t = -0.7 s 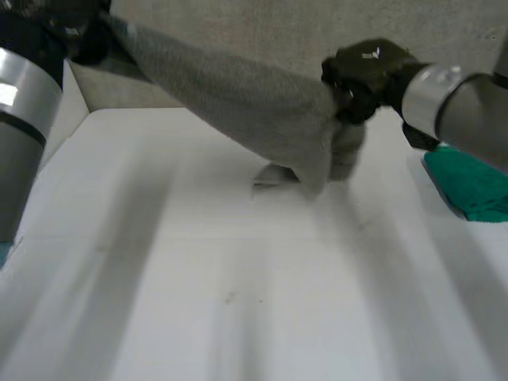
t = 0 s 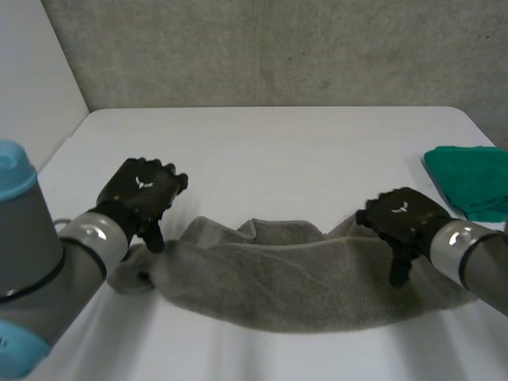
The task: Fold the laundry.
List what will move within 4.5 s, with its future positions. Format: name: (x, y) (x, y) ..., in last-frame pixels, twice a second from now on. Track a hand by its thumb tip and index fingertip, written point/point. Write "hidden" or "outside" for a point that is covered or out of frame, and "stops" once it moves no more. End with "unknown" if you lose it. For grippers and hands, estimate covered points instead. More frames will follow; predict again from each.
gray towel: (295, 276) (291, 278) (287, 278) (281, 271) (270, 252) (258, 229) (250, 233) (268, 232) (269, 213) (270, 198)
left robot hand: (157, 249)/(183, 184) (153, 271)/(173, 234) (145, 269)/(159, 248) (140, 233)/(150, 218) (126, 189)/(135, 174) (105, 147)/(113, 131) (105, 171)/(111, 156) (145, 175)/(150, 163) (144, 209)/(152, 190) (144, 237)/(153, 213)
right robot hand: (396, 283)/(360, 221) (427, 272)/(401, 231) (432, 269)/(410, 235) (420, 237)/(403, 215) (387, 232)/(371, 208) (341, 260)/(319, 218) (398, 234)/(381, 214) (401, 208)/(385, 193) (388, 234)/(368, 216) (378, 256)/(355, 235)

